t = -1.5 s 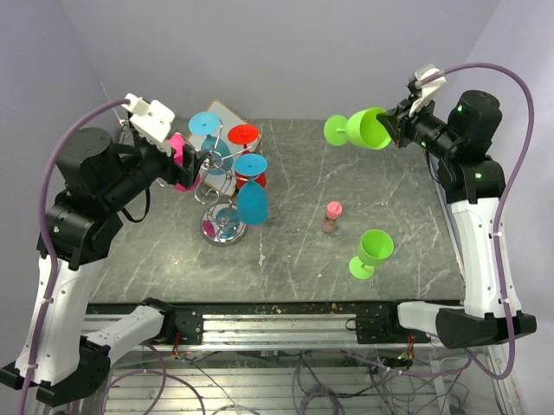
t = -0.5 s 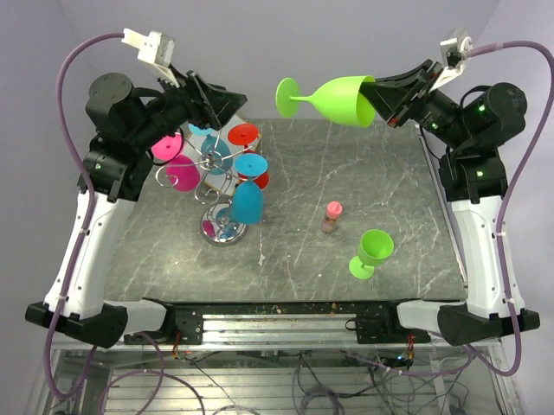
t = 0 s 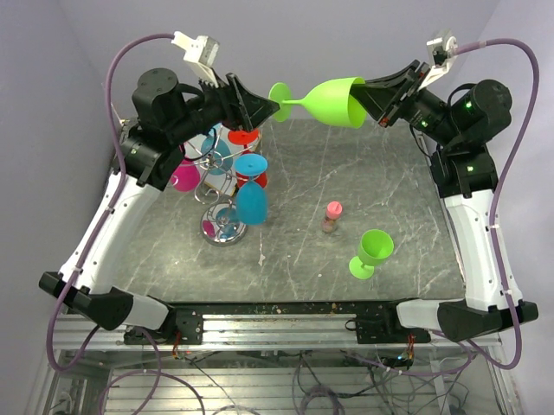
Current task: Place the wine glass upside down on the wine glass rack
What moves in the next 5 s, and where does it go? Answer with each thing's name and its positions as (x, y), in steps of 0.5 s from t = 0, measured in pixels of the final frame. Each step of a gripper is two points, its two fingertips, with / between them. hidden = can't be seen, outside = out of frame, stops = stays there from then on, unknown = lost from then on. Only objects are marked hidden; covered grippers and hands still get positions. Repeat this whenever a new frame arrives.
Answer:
green plastic wine glass: (324, 102) (323, 105) (323, 108) (317, 115) (300, 136) (280, 162) (256, 192) (235, 220) (235, 220) (230, 214) (222, 211)
robot's left gripper: (261, 100)/(279, 105) (276, 105)/(283, 108) (280, 107)/(282, 108) (274, 105)/(274, 105) (256, 97)/(256, 97) (244, 120)/(244, 120) (226, 151)/(226, 151) (214, 181)/(214, 181) (221, 181)/(221, 181) (217, 179)/(217, 179) (209, 174)/(209, 174)
robot's right gripper: (348, 86)/(350, 84) (347, 89)/(348, 87) (347, 91)/(349, 90) (344, 103)/(351, 95) (346, 120)/(368, 95) (353, 132)/(380, 105) (342, 171)/(364, 143) (342, 199)/(362, 172) (341, 204)/(359, 177) stops

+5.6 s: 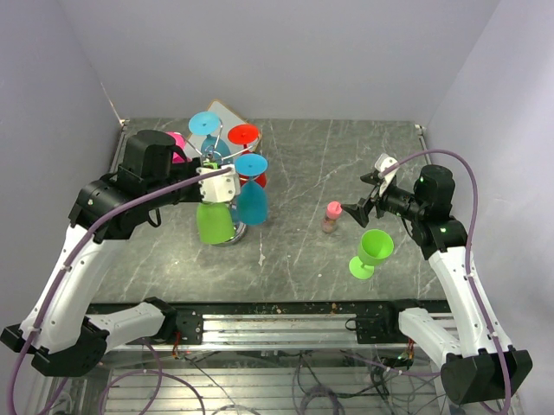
green plastic wine glass: (214, 211) (207, 212) (206, 216) (204, 219) (201, 221) (201, 222) (205, 224) (209, 224) (210, 221) (210, 217) (211, 216)
robot's left gripper: (202, 174)/(202, 174) (197, 174)/(197, 174) (199, 178)/(199, 178) (203, 181)/(203, 181) (204, 186)/(204, 186) (206, 187)/(206, 187) (210, 191)/(210, 191) (212, 190)/(211, 195) (209, 190)/(207, 200) (205, 188)/(202, 204) (196, 189)/(193, 214)
robot's right gripper: (342, 205)/(360, 178) (342, 205)/(360, 178) (342, 205)/(360, 178) (342, 204)/(361, 178) (342, 205)/(361, 178) (342, 205)/(361, 178) (342, 205)/(361, 178) (342, 205)/(361, 178) (343, 205)/(362, 178) (347, 205)/(367, 178) (365, 210)/(389, 186)

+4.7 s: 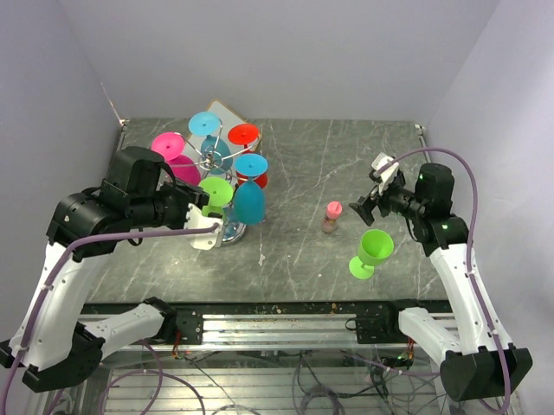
green plastic wine glass: (372, 252) (372, 252) (372, 252) (374, 246) (384, 208) (390, 166) (365, 117) (335, 94) (301, 103) stops
robot's left gripper: (203, 190)/(199, 208) (194, 180)/(193, 215) (170, 146)/(190, 185) (151, 136)/(180, 172) (151, 133)/(182, 168) (152, 127)/(187, 154) (148, 102)/(187, 122) (177, 85)/(207, 93) (229, 91)/(247, 95) (248, 99)/(258, 100) (256, 107)/(261, 107)
robot's right gripper: (350, 204)/(371, 178) (371, 218)/(396, 196) (382, 237)/(406, 218) (383, 237)/(389, 231) (385, 226)/(386, 225) (405, 154)/(407, 153) (386, 103)/(388, 102) (364, 78)/(365, 77) (324, 88)/(325, 86) stops

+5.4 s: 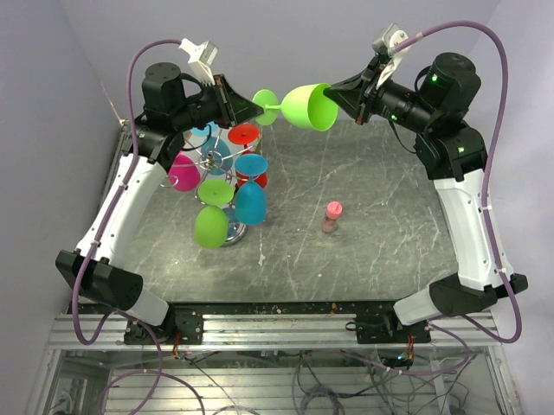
green plastic wine glass: (300, 107) (299, 112) (278, 116) (246, 145) (206, 189) (186, 203) (168, 215) (172, 212) (176, 208) (178, 201) (170, 196)
robot's left gripper: (264, 111)/(264, 111) (262, 112)/(262, 112) (237, 100)/(237, 100) (196, 112)/(196, 112) (167, 159)/(167, 159) (148, 179)/(148, 179) (165, 178)/(165, 178) (177, 176)/(177, 176) (182, 176)/(182, 176) (182, 167)/(182, 167) (171, 162)/(171, 162)
robot's right gripper: (324, 90)/(325, 89) (331, 99)/(339, 87) (345, 113)/(368, 83) (341, 138)/(361, 110) (330, 183)/(345, 156) (334, 197)/(350, 170) stops

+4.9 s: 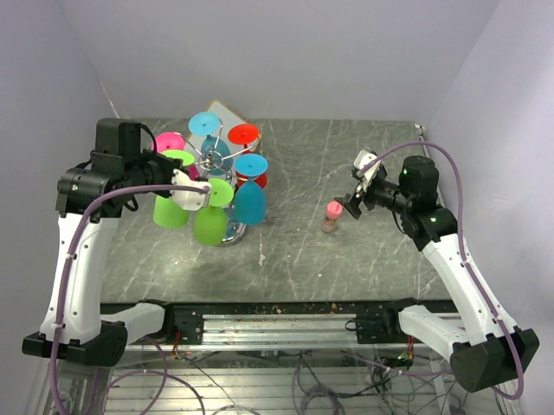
green plastic wine glass: (172, 195) (163, 198) (157, 201) (161, 205) (167, 209) (169, 209) (172, 204) (175, 199) stops
robot's left gripper: (174, 162)/(174, 162) (165, 164)/(165, 164) (158, 168)/(158, 168) (164, 171)/(164, 171) (171, 175)/(171, 175) (171, 177)/(170, 179) (169, 179)/(167, 186) (167, 174)/(162, 190) (163, 157)/(156, 195) (112, 117)/(143, 149) (74, 125)/(120, 127)
robot's right gripper: (335, 197)/(351, 171) (335, 197)/(351, 171) (335, 197)/(351, 171) (335, 197)/(351, 171) (335, 197)/(351, 171) (335, 198)/(351, 171) (335, 198)/(351, 171) (335, 199)/(351, 172) (336, 198)/(352, 172) (347, 182)/(374, 161) (374, 151)/(412, 143)

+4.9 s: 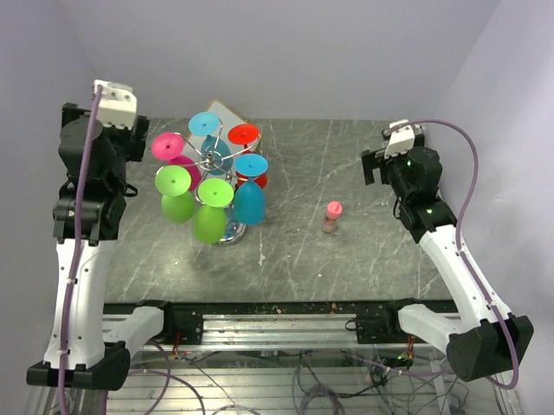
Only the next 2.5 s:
robot's left gripper: (79, 123)/(124, 129) (86, 144)/(128, 140) (88, 149)/(130, 143) (87, 154)/(132, 153) stops
robot's right gripper: (367, 160)/(403, 150) (388, 140)/(429, 134) (396, 148)/(438, 141) (413, 153)/(458, 149) (414, 158)/(459, 153) (409, 160)/(452, 155)

